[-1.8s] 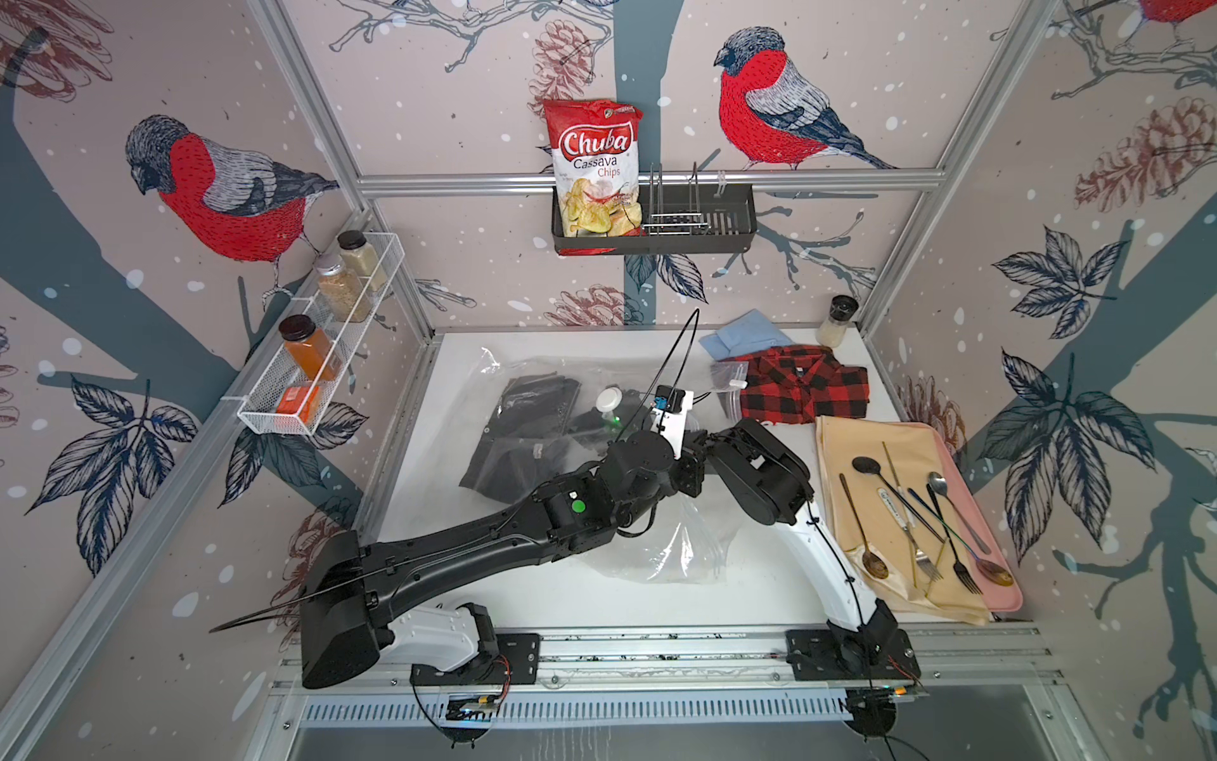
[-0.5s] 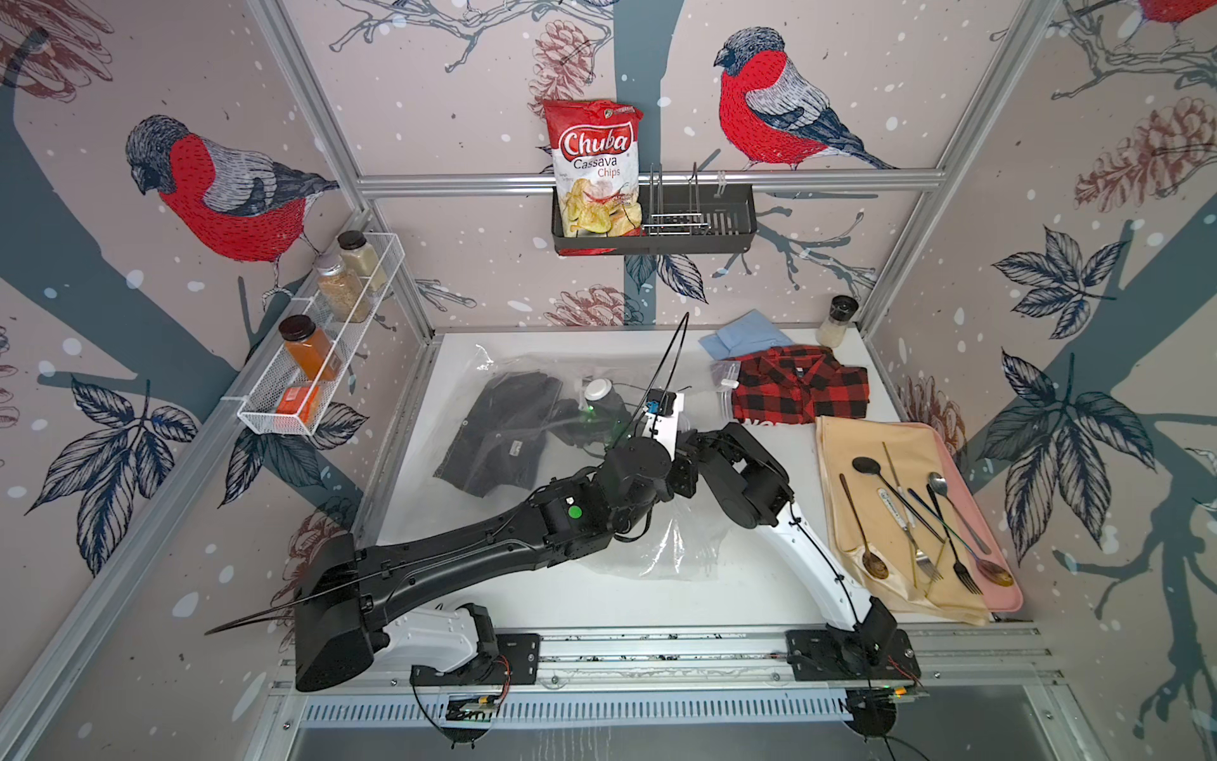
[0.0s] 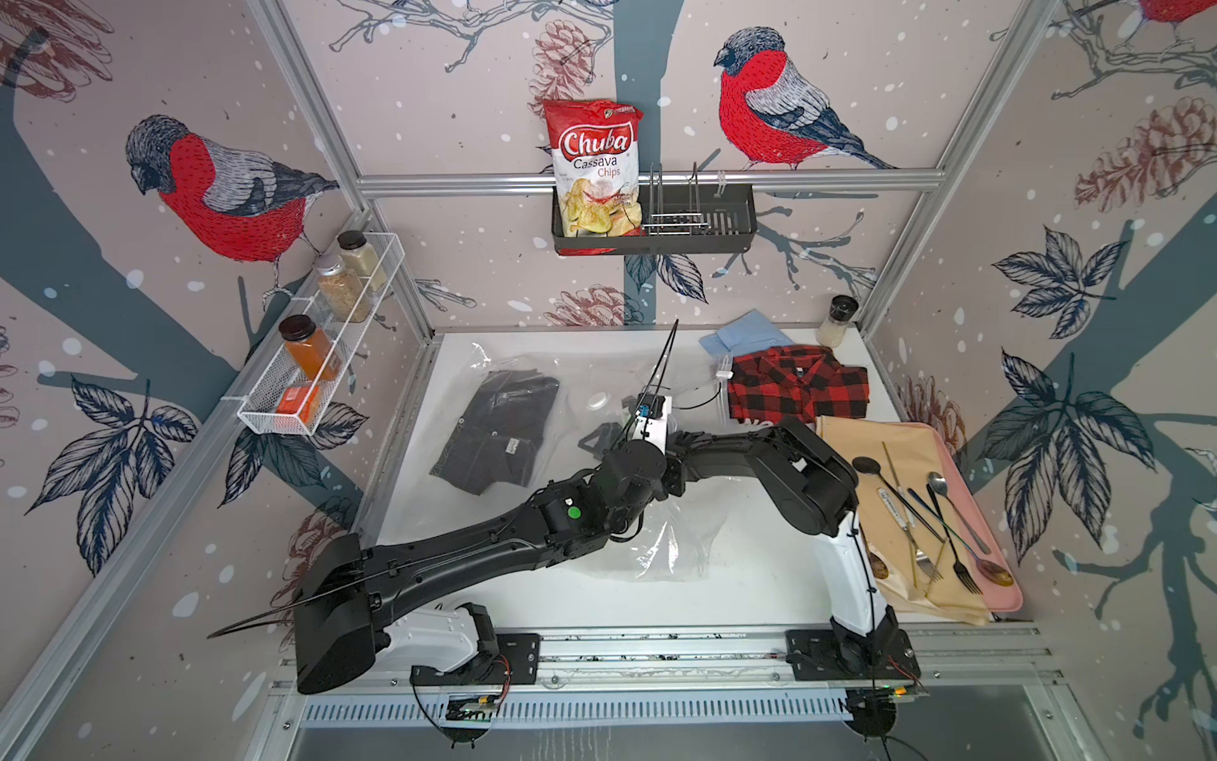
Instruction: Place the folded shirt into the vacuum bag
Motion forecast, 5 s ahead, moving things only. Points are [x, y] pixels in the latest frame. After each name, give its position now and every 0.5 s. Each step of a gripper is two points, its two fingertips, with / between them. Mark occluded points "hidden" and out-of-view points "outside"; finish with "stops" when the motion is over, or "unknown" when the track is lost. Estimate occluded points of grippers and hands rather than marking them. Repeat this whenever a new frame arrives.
red and black plaid shirt: [799, 386] [797, 386] [796, 386] [793, 386] [791, 386] [791, 386] [791, 386] [781, 385] [761, 385] [745, 387] [731, 385]
light blue folded shirt: [753, 348] [753, 348] [753, 348] [753, 348] [753, 348] [753, 348] [753, 348] [750, 348] [735, 349] [725, 350] [723, 350]
robot's left gripper: [679, 433]/[680, 433] [669, 435]/[670, 436] [669, 438]/[671, 438] [665, 431]/[666, 431] [630, 425]/[631, 425] [586, 412]/[588, 412] [604, 412]/[606, 412] [610, 413]/[611, 414] [580, 410]/[581, 410] [562, 412]/[563, 412] [564, 413]/[565, 413]
robot's right gripper: [579, 444]/[593, 455] [617, 458]/[631, 468] [646, 451]/[657, 461] [694, 436]/[706, 446] [753, 426]/[767, 439] [760, 415]/[775, 428] [748, 391]/[765, 405] [719, 404]/[739, 413] [664, 419]/[683, 426] [734, 388]/[751, 401] [736, 405]/[755, 416]

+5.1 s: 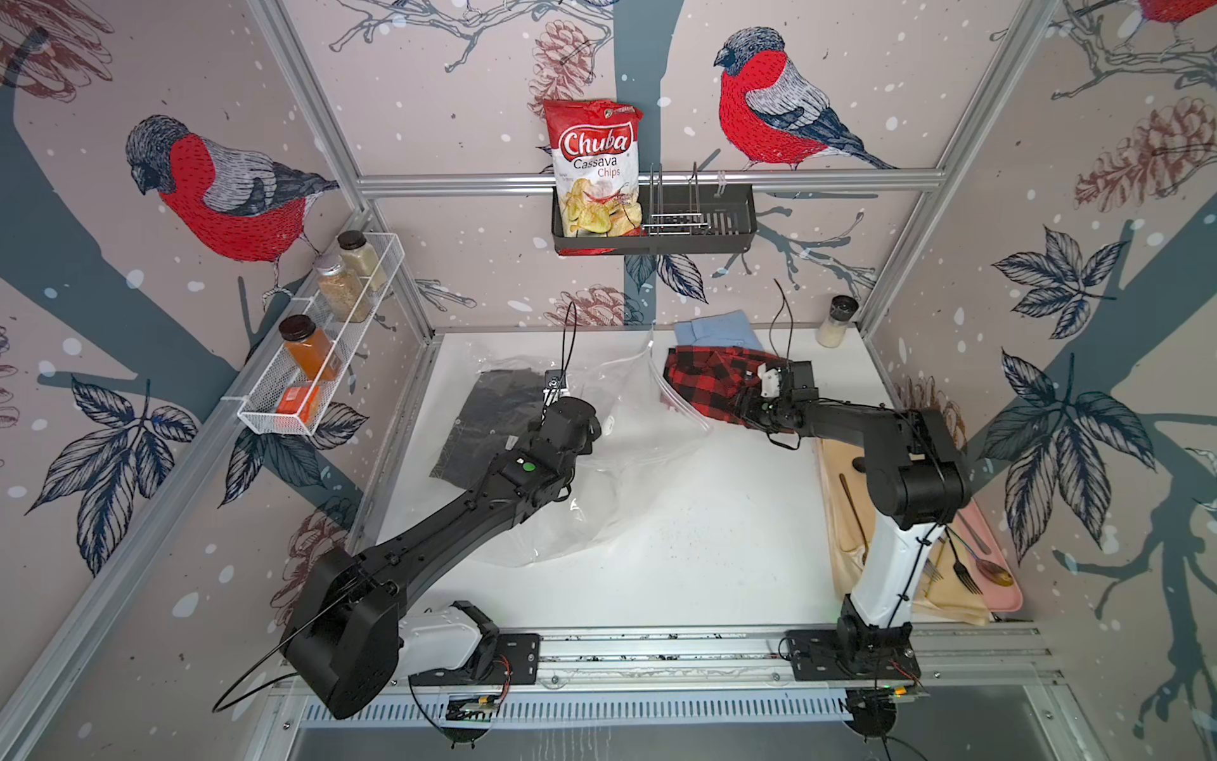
red and black plaid shirt: [728, 384] [723, 392] [723, 394] [723, 394] [724, 396] [726, 420] [723, 447] [726, 447] [742, 449] [757, 451] [761, 451]
light blue folded shirt: [723, 350] [723, 354] [723, 354] [723, 354] [724, 356] [740, 382] [748, 402] [751, 404] [761, 408] [770, 412] [780, 413]
robot's left gripper: [564, 413]/[565, 413] [562, 414]/[563, 414] [564, 413]/[566, 413] [563, 412]/[564, 412] [562, 412]/[564, 412] [563, 414]/[565, 414] [564, 412]/[565, 412] [541, 406]/[543, 406] [511, 412]/[513, 412] [522, 416]/[524, 416] [596, 431]/[597, 431]
robot's right gripper: [723, 407]/[742, 416] [716, 414]/[736, 424] [771, 419]/[787, 430] [766, 425]/[786, 438] [772, 434]/[773, 435] [757, 478]/[758, 479] [772, 452]/[794, 471] [722, 402]/[738, 410] [654, 405]/[668, 407] [687, 409]/[699, 413] [721, 403]/[737, 409]

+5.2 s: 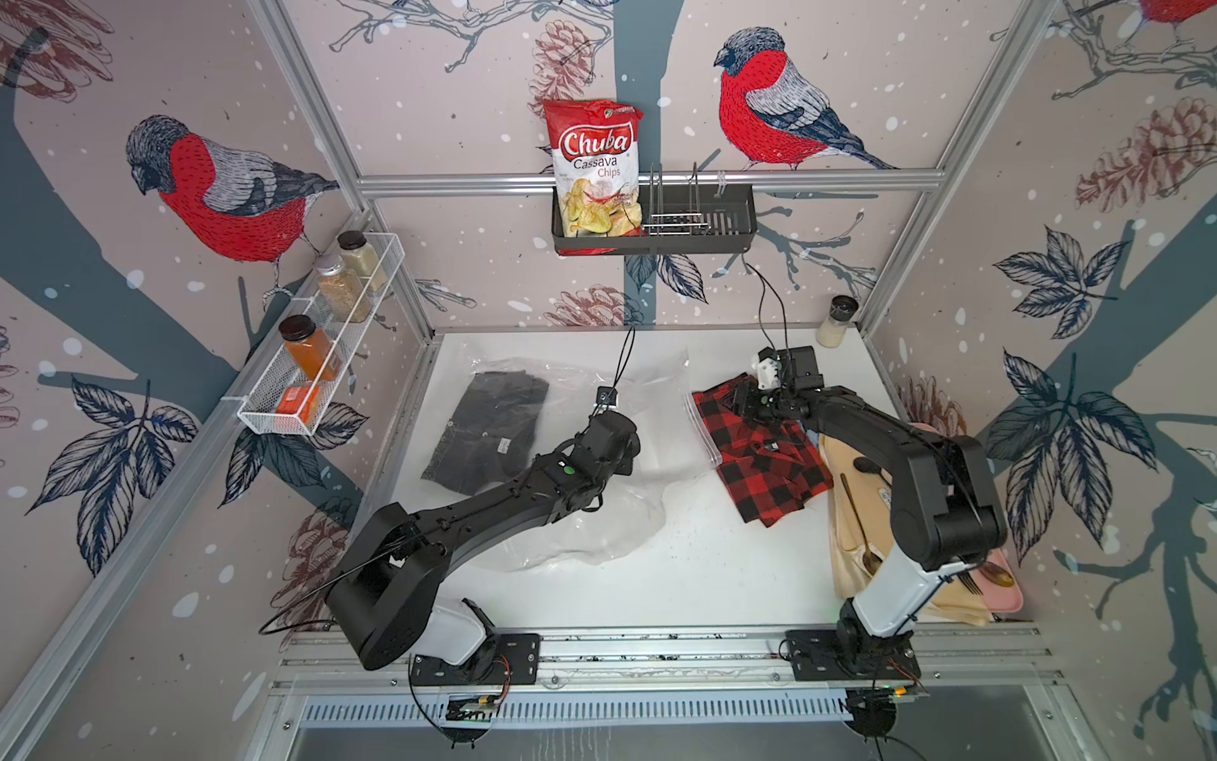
dark grey folded shirt: [487, 434] [487, 434] [481, 436] [449, 441] stops
clear plastic vacuum bag: [563, 457] [563, 460] [557, 460] [534, 460] stops
robot's left gripper: [614, 435]/[615, 435] [637, 432]/[638, 433] [626, 431]/[627, 431] [583, 420]/[584, 420] [642, 428]/[643, 428] [638, 425]/[639, 426] [617, 424]/[618, 424] [613, 423]/[614, 424] [625, 424]/[626, 424] [640, 430]/[641, 430] [657, 437]/[658, 438]
robot's right gripper: [719, 402]/[737, 409] [708, 409]/[725, 414] [687, 411]/[688, 411] [653, 393]/[654, 393] [666, 390]/[678, 395] [694, 390]/[711, 394] [688, 398]/[706, 397] [687, 403]/[706, 401] [685, 404]/[706, 402] [701, 403]/[705, 403] [721, 402]/[723, 403]

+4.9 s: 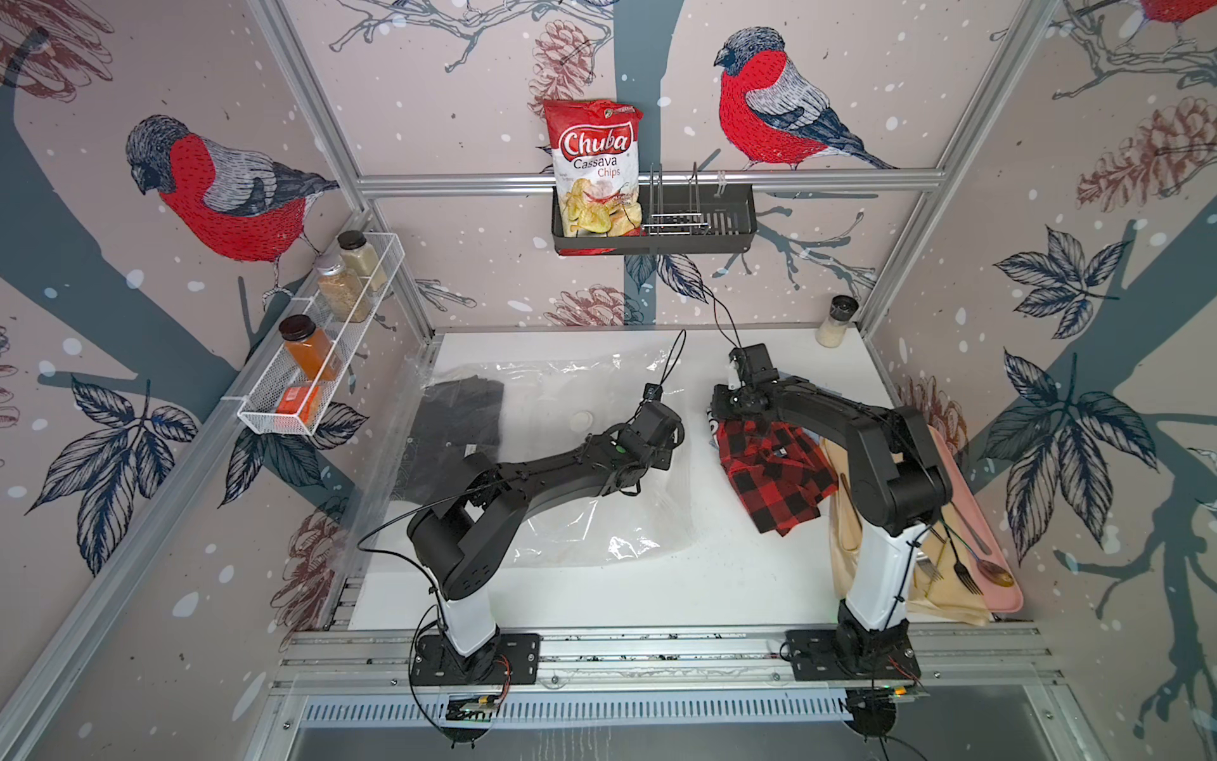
red and black plaid shirt: [776, 460] [778, 459] [763, 457] [747, 455] [738, 453] [734, 453] [732, 453] stops
robot's left gripper: [654, 436]/[655, 437] [673, 442]/[674, 442] [671, 442]/[672, 442] [671, 440]/[672, 441] [670, 444]/[671, 444] [671, 446]/[672, 446] [672, 448]/[674, 448] [668, 443]/[669, 444] [670, 456]/[671, 456] stops
robot's right gripper: [716, 406]/[718, 407] [726, 391]/[728, 391] [698, 392]/[700, 393] [678, 395]/[680, 395] [672, 388]/[674, 389] [670, 385]/[672, 386] [665, 384]/[680, 391] [664, 414]/[671, 418] [668, 411]/[679, 417] [720, 452]/[737, 461] [739, 487]/[767, 503]

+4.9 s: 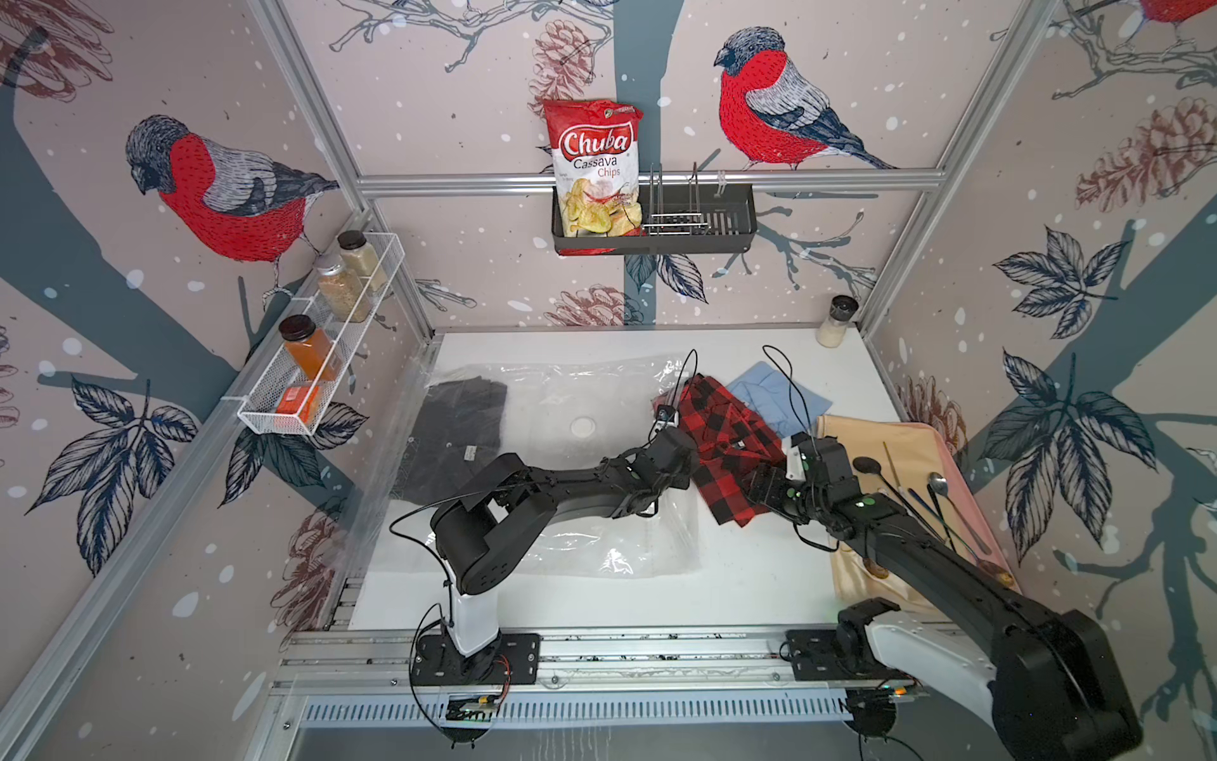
red and black plaid shirt: [724, 449] [724, 449] [724, 449] [723, 449] [714, 446] [705, 448] [707, 451] [712, 454] [709, 455] [699, 455] [687, 462]
robot's right gripper: [738, 481]/[765, 496] [740, 499]/[772, 516] [737, 506]/[771, 525] [738, 511]/[740, 512] [719, 490]/[720, 491] [695, 506]/[696, 507] [704, 492]/[731, 503] [755, 479]/[784, 498] [728, 477]/[754, 491] [717, 496]/[718, 497] [692, 509]/[693, 509]

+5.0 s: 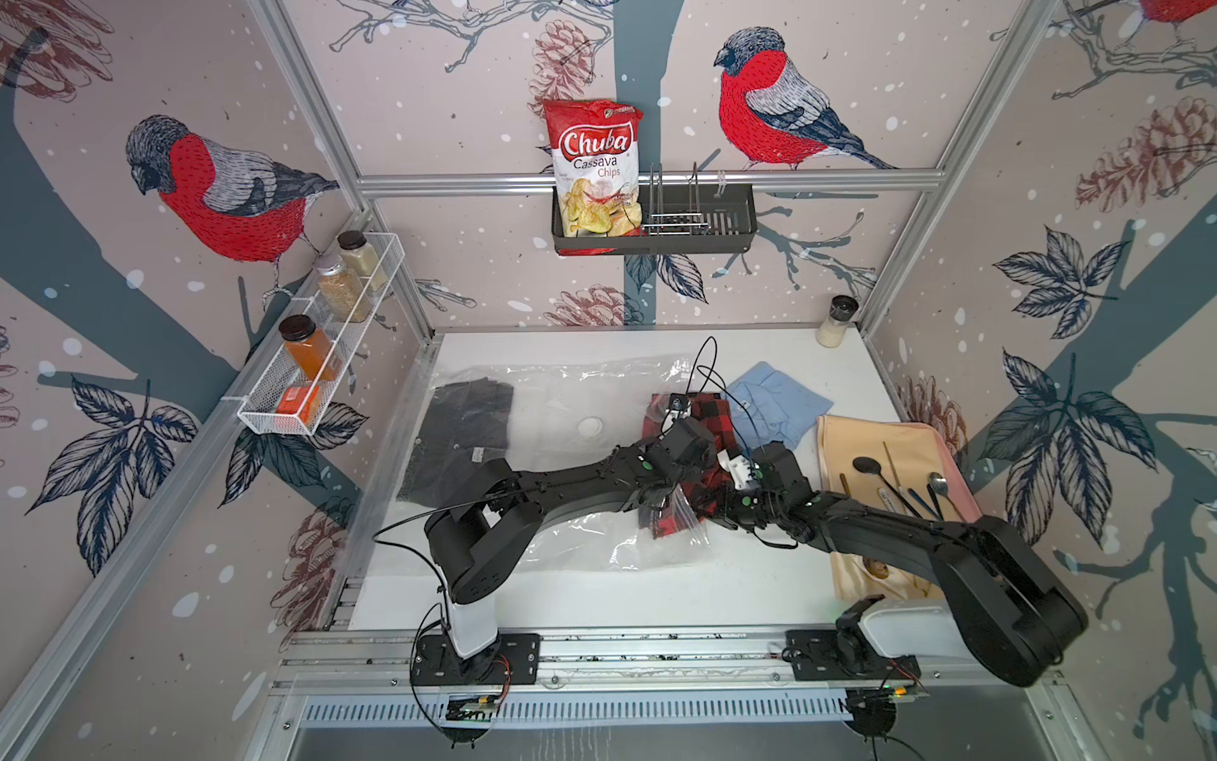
red and black plaid shirt: [687, 462] [687, 465] [688, 469] [674, 468] [658, 471] [653, 465] [637, 463] [619, 462] [591, 457] [566, 452] [546, 451]
robot's left gripper: [684, 445]/[685, 445] [679, 448]/[680, 448] [682, 454]/[684, 454] [682, 454]/[684, 454] [681, 450]/[682, 450] [678, 457]/[679, 457] [678, 447]/[679, 447] [670, 430]/[671, 430] stops
robot's right gripper: [692, 509]/[693, 509] [703, 505]/[734, 520] [716, 478]/[743, 496] [684, 465]/[685, 465] [667, 484]/[668, 484] [667, 460]/[668, 461] [647, 462]/[648, 464] [634, 464]/[635, 465] [610, 455]/[611, 457] [577, 451]/[578, 452] [562, 463]/[563, 464]

